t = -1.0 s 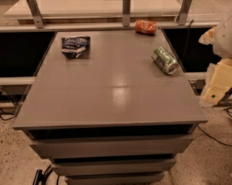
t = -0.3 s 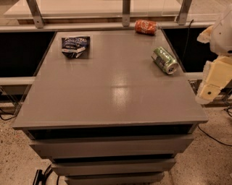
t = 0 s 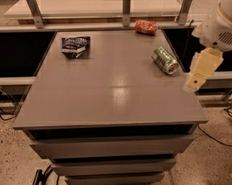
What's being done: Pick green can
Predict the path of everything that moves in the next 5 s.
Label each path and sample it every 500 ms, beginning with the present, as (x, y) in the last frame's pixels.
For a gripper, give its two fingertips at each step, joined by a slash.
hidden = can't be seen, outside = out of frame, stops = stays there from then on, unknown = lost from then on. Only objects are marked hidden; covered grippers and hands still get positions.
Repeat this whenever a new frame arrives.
robot gripper: (188, 90)/(193, 34) (173, 77)/(188, 31) (167, 72)/(185, 31) (159, 69)/(183, 33) (151, 66)/(181, 35) (142, 63)/(179, 38) (133, 61)/(177, 43) (133, 63)/(176, 47) (134, 65)/(177, 50) (142, 66)/(175, 53) (150, 67)/(173, 56)

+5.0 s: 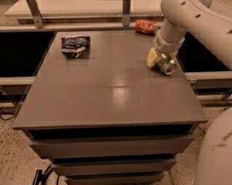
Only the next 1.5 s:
green soda can: (163, 61) (164, 61) (162, 56) (166, 47)
robot gripper: (150, 67)/(173, 56) (152, 66)/(172, 56) (152, 63)/(170, 52) (154, 54)/(172, 43)

